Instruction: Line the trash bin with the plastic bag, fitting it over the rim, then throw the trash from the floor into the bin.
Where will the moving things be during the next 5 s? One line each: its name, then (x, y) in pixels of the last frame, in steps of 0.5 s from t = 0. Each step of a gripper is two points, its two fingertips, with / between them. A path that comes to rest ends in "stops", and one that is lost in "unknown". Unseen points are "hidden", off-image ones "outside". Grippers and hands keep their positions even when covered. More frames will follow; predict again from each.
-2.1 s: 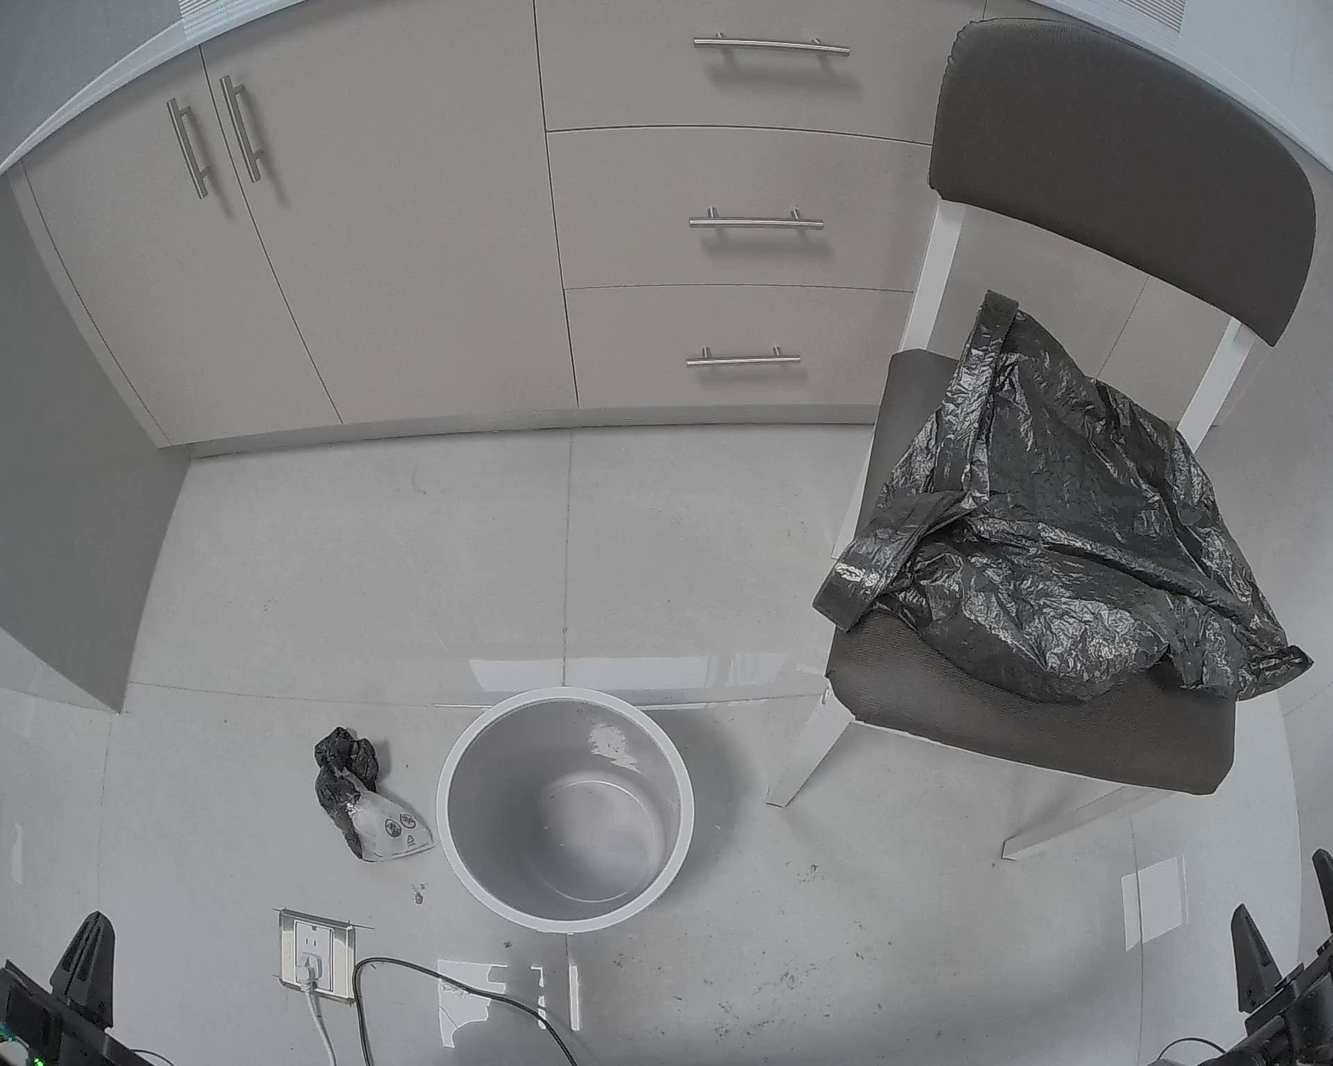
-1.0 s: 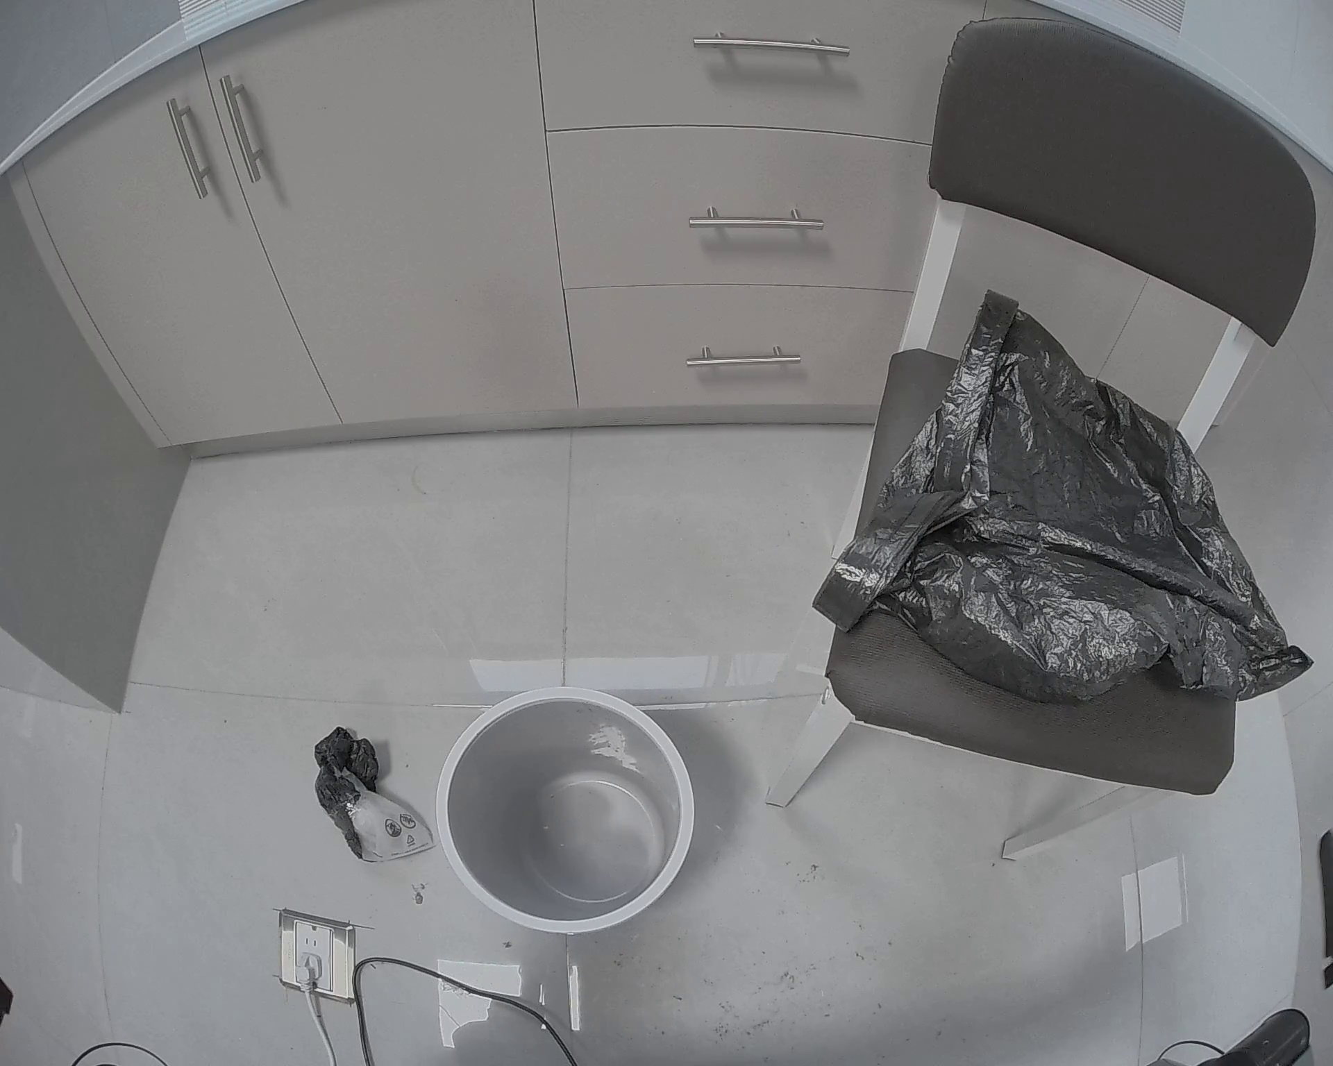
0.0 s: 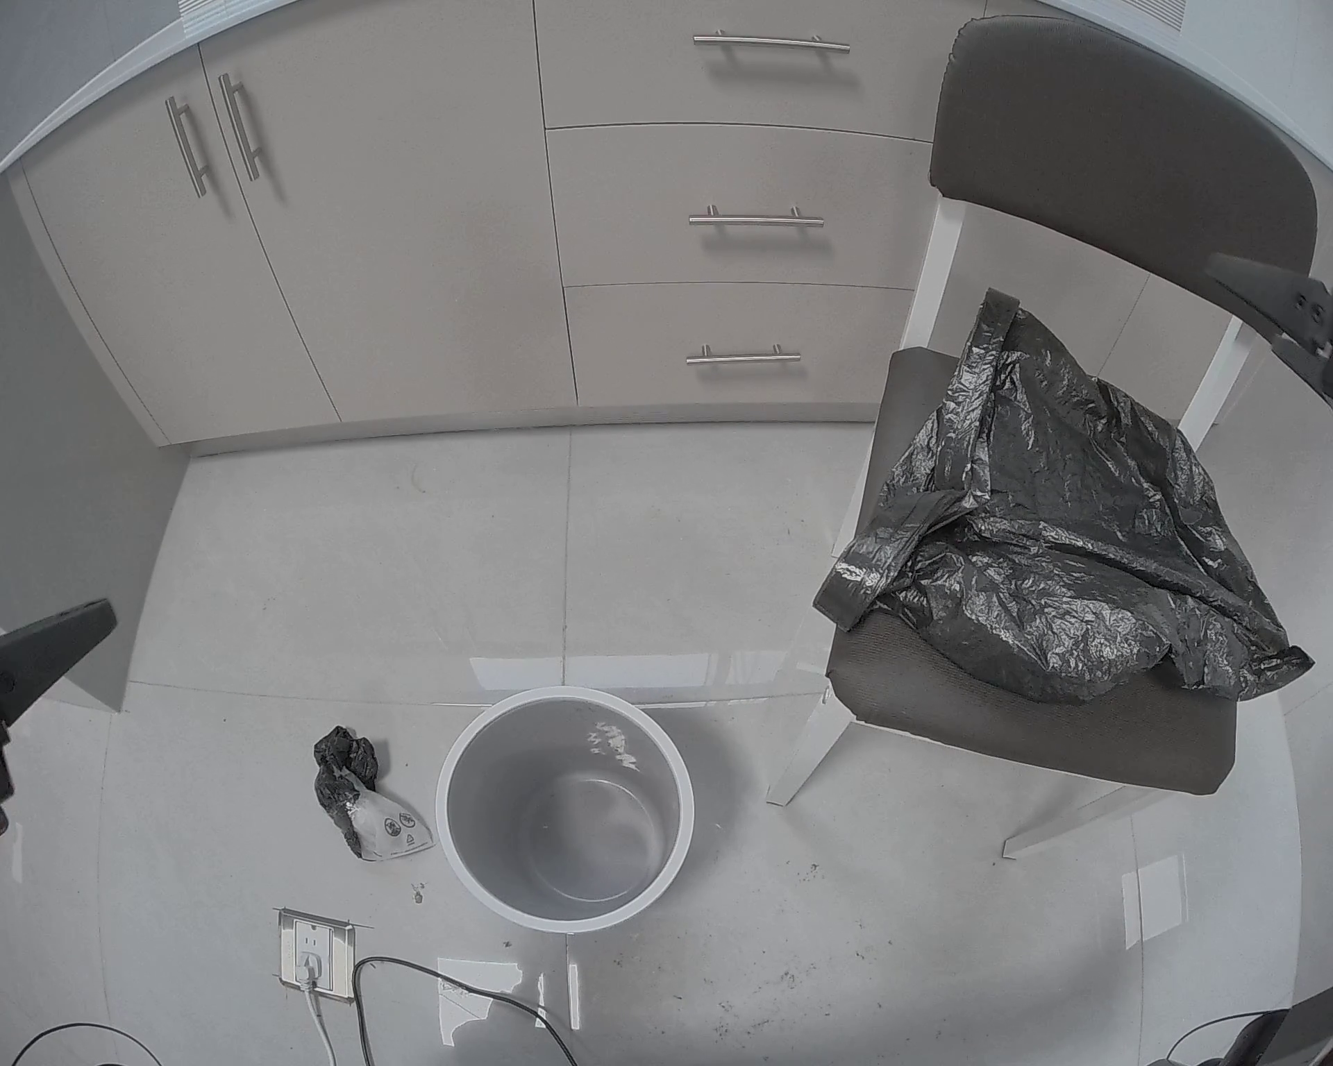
black plastic bag: (1058, 531) (1058, 531) (1058, 531) (1058, 531) (1059, 530) (1060, 529) (1066, 524) (1070, 518) (1067, 510) (1027, 521) (956, 570)
robot's left gripper: (106, 613)/(108, 614) (152, 565)/(156, 564) (158, 595)/(162, 593) (161, 610)/(164, 609) (167, 618)/(171, 617) (169, 622)/(172, 621) (170, 612)/(173, 610) (176, 616)/(179, 615) (173, 616)/(176, 614) (164, 630)/(167, 628) (168, 639)/(171, 638)
robot's right gripper: (1213, 257)/(1276, 335) (956, 276)/(1082, 334) (813, 382)/(969, 399) (816, 464)/(966, 447) (830, 523)/(972, 492) (856, 540)/(991, 507) (902, 557)/(1029, 522) (974, 546)/(990, 542) (990, 535)/(996, 534) (908, 517)/(914, 518) (844, 492)/(847, 496)

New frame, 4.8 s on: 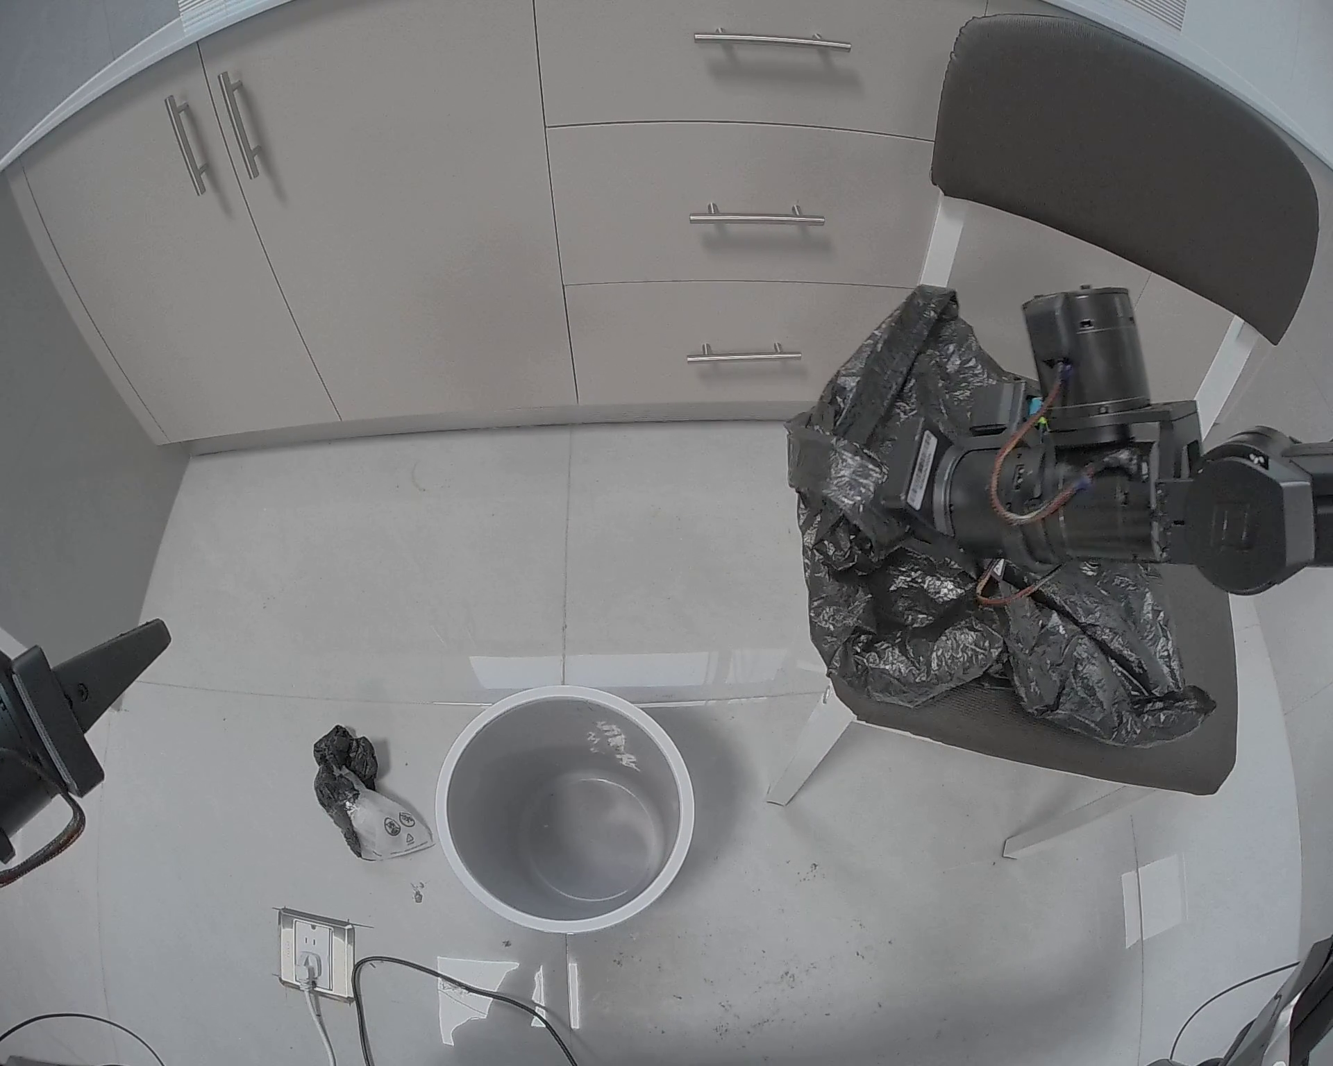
black plastic bag: (975, 545) (944, 631) (978, 772) (1016, 759) (1031, 761) (1031, 756) (1034, 748) (1039, 745) (1041, 746) (1030, 744) (951, 723)
robot's left gripper: (160, 634)/(163, 633) (243, 624)/(246, 622) (430, 612)/(433, 606) (503, 641)/(505, 634) (509, 698)/(562, 558) (579, 764)/(649, 642) (611, 834)/(695, 726) (631, 832)/(715, 726) (647, 837)/(733, 734) (679, 797)/(686, 789) (641, 763)/(644, 758)
robot's right gripper: (847, 501)/(852, 504) (877, 568)/(876, 573) (1037, 665)/(1030, 668) (1210, 633)/(1197, 637) (1235, 647)/(1221, 650) (1248, 618)/(1233, 622) (1239, 602)/(1225, 605) (1255, 591)/(1240, 594) (1254, 591)/(1240, 595) (1254, 591)/(1240, 595) (1162, 615)/(1151, 617)

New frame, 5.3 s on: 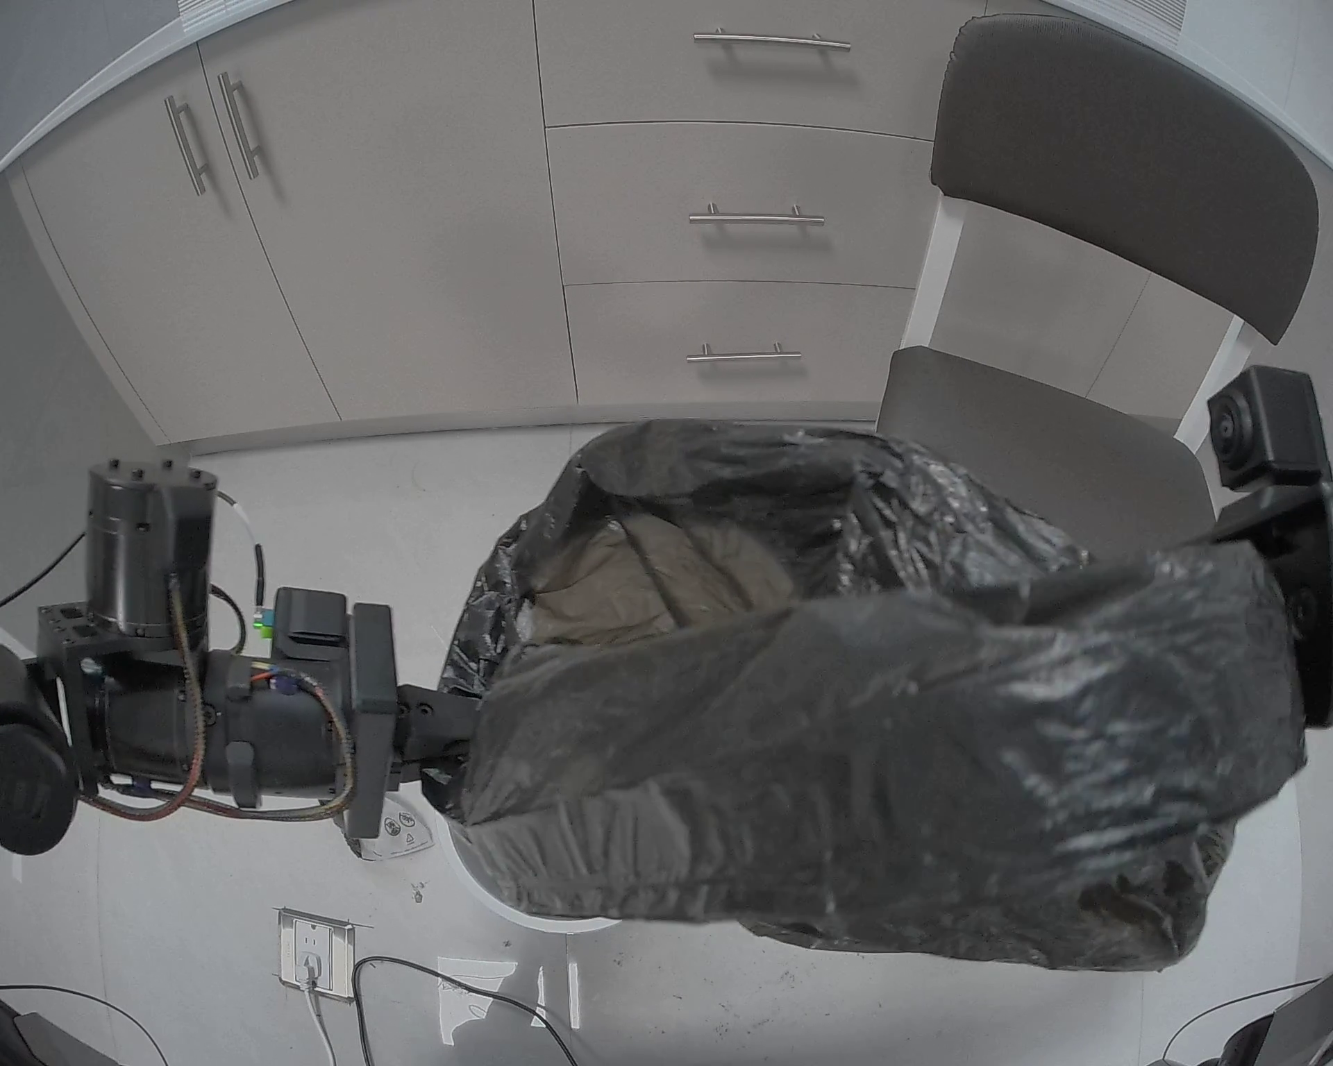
black plastic bag: (854, 704) (673, 797) (523, 846) (476, 841) (455, 804) (475, 802) (474, 808) (433, 822) (420, 843) (427, 843) (435, 842)
robot's left gripper: (549, 740)/(551, 735) (457, 773)/(458, 768) (418, 768)/(419, 762) (396, 757)/(397, 752) (387, 697)/(388, 693) (426, 717)/(427, 713) (441, 747)/(443, 742) (409, 780)/(410, 775) (383, 814)/(385, 810) (365, 828)/(367, 824) (366, 836)/(368, 832)
robot's right gripper: (971, 632)/(967, 632) (681, 735)/(685, 734) (520, 782)/(526, 781) (450, 739)/(456, 739) (409, 721)/(415, 721) (423, 738)/(429, 739) (409, 797)/(415, 797) (371, 875)/(377, 875) (383, 867)/(389, 867) (430, 845)/(436, 846) (445, 864)/(450, 865)

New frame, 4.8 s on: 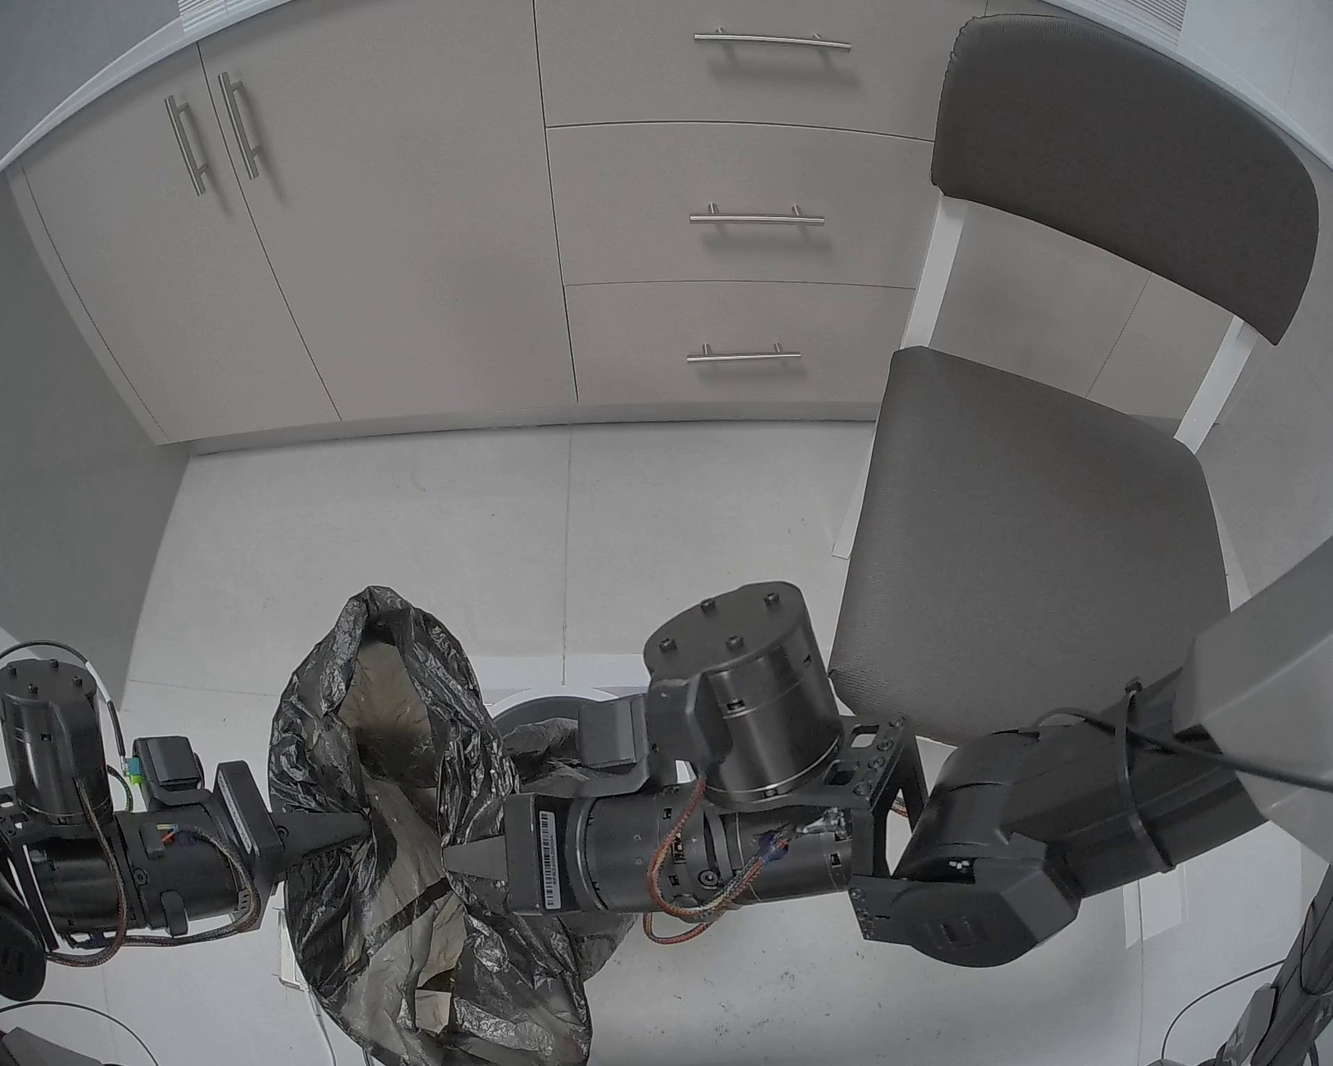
black plastic bag: (431, 843) (441, 841) (467, 829) (514, 787) (585, 764) (612, 768) (577, 777) (568, 794) (561, 803) (555, 796) (555, 788)
robot's left gripper: (366, 831)/(368, 827) (375, 838)/(377, 834) (385, 829)/(388, 826) (417, 770)/(420, 767) (525, 758)/(529, 756) (563, 774)/(567, 771) (477, 785)/(481, 783) (448, 820)/(453, 819) (432, 822)/(437, 821) (402, 810)/(406, 810) (404, 780)/(408, 779)
robot's right gripper: (446, 856)/(451, 857) (460, 834)/(465, 834) (496, 791)/(501, 792) (549, 755)/(553, 756) (627, 720)/(631, 721) (654, 710)/(658, 711) (652, 723)/(656, 724) (643, 752)/(647, 752) (659, 753)/(664, 753) (672, 740)/(676, 739) (679, 726)/(683, 725)

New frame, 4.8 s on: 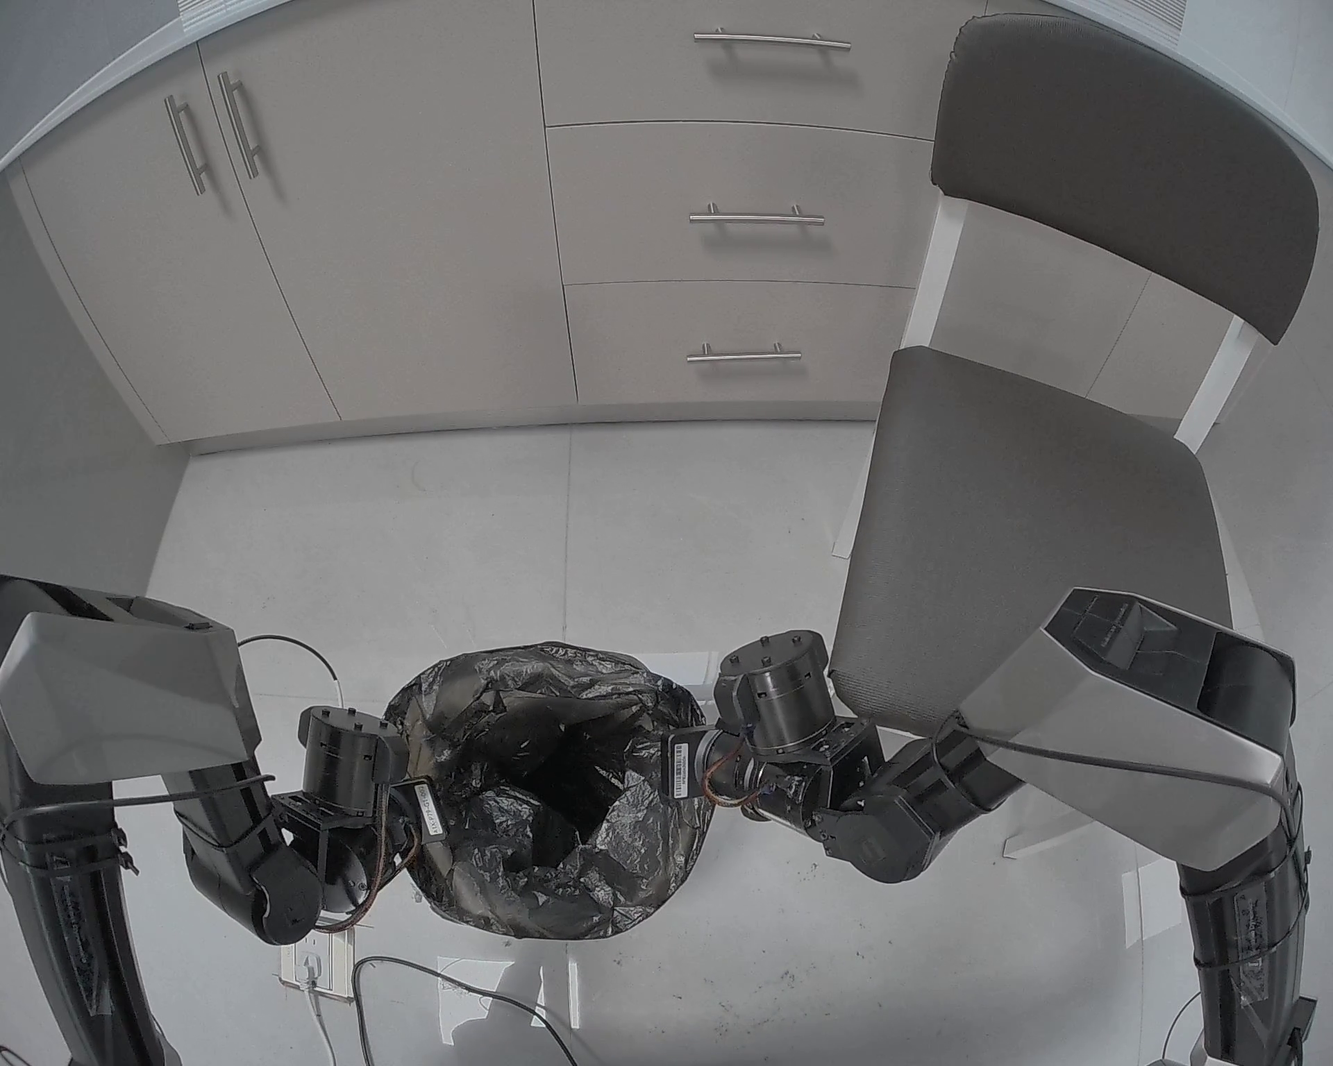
black plastic bag: (552, 789) (559, 787) (564, 792) (564, 807) (567, 805) (566, 800) (562, 794) (563, 792) (569, 792) (578, 790) (595, 792)
gray round trash bin: (564, 810) (564, 810) (564, 810) (564, 810) (567, 810) (568, 808) (567, 805) (568, 804) (574, 800) (582, 796) (599, 798)
robot's left gripper: (402, 794)/(406, 793) (414, 772)/(419, 772) (415, 788)/(419, 788) (419, 802)/(423, 801) (427, 797)/(431, 796) (431, 779)/(435, 779) (433, 772)/(437, 771) (433, 770)/(437, 770) (435, 767)/(439, 766) (440, 762)/(444, 761) (443, 750)/(456, 748)
robot's right gripper: (676, 732)/(681, 731) (689, 713)/(694, 712) (698, 743)/(703, 742) (686, 771)/(691, 770) (695, 771)/(700, 770) (701, 743)/(705, 743) (670, 746)/(731, 735) (623, 736)/(723, 715) (582, 707)/(681, 679) (580, 696)/(677, 669) (587, 679)/(683, 653)

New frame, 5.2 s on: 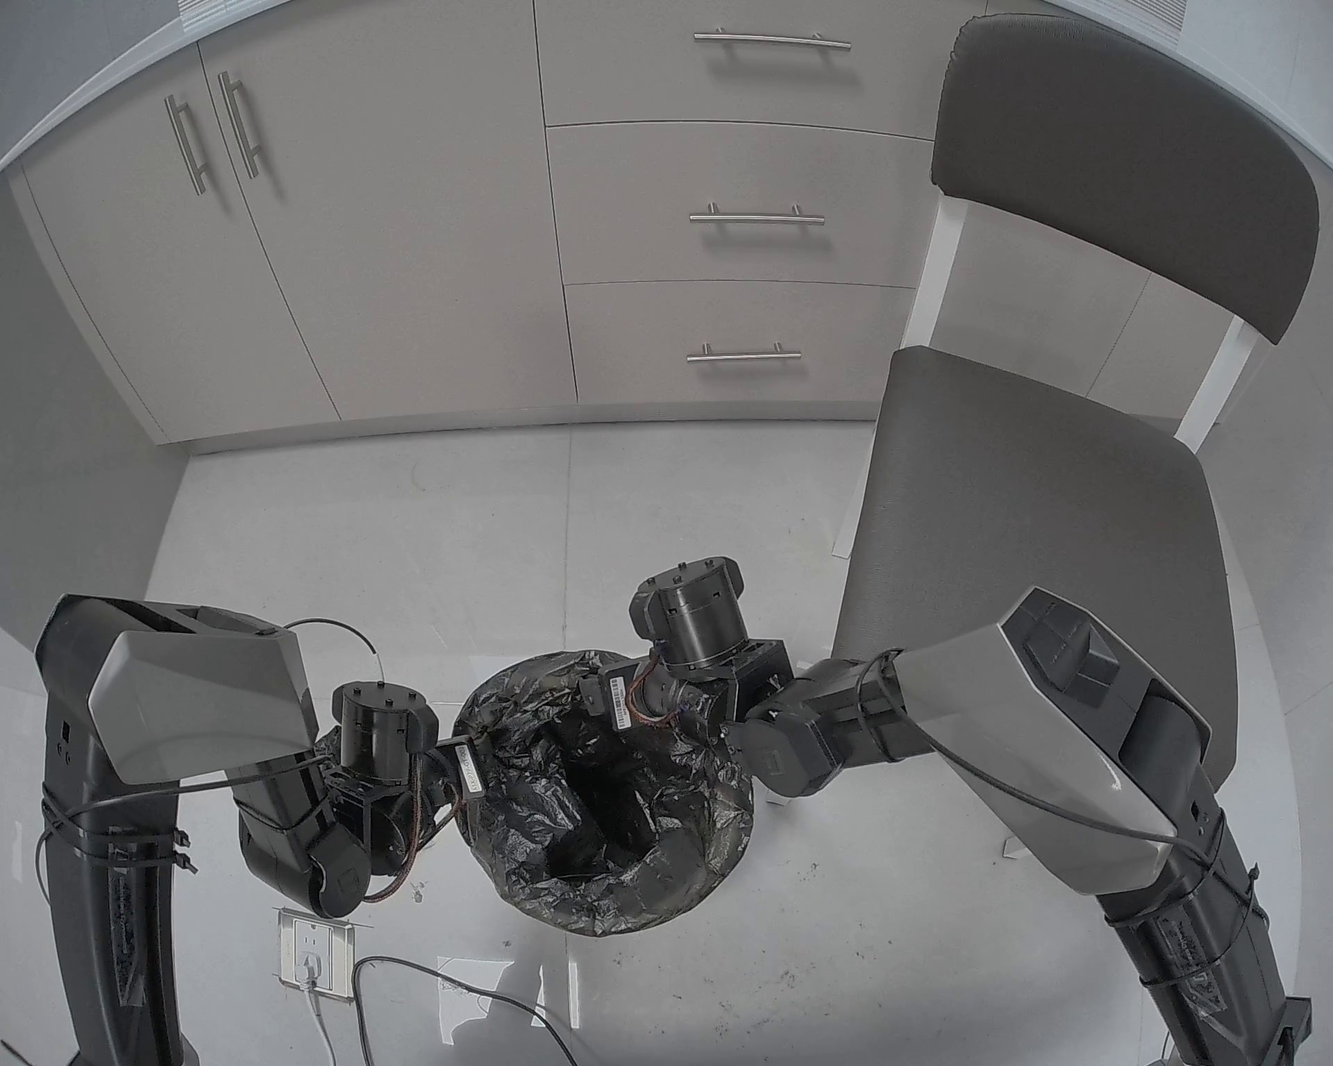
robot's left gripper: (413, 753)/(487, 739) (405, 752)/(493, 734) (403, 750)/(492, 731) (394, 747)/(482, 727) (408, 750)/(501, 733) (433, 767)/(528, 756) (432, 785)/(525, 786) (425, 790)/(518, 792) (405, 778)/(498, 785) (398, 780)/(490, 788) (375, 787)/(467, 795)
robot's right gripper: (585, 674)/(682, 649) (585, 665)/(681, 642) (603, 664)/(694, 644) (620, 680)/(709, 661) (619, 656)/(712, 635) (588, 661)/(688, 633) (606, 706)/(706, 676) (619, 726)/(717, 694) (632, 735)/(728, 704) (667, 740)/(762, 709) (681, 745)/(777, 712)

